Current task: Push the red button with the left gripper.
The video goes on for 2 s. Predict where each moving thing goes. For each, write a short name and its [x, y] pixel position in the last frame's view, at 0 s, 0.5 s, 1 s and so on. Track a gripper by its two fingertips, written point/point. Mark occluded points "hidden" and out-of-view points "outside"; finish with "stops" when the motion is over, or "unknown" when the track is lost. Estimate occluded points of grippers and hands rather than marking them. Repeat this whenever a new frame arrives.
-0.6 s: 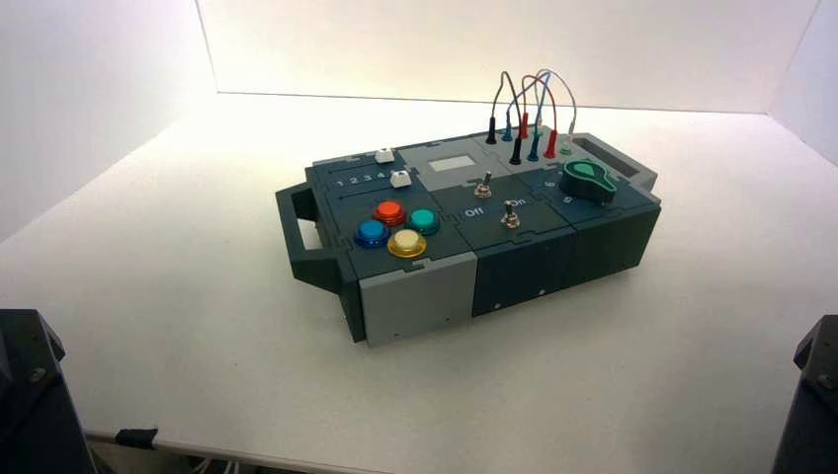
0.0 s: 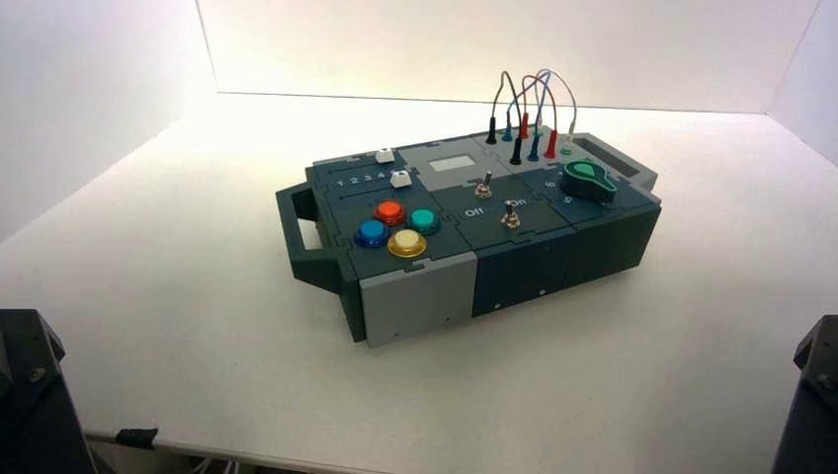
robot's left gripper: outside [291, 71]/[291, 71] [371, 148]/[371, 148] [394, 197]/[394, 197] [397, 210]/[397, 210]

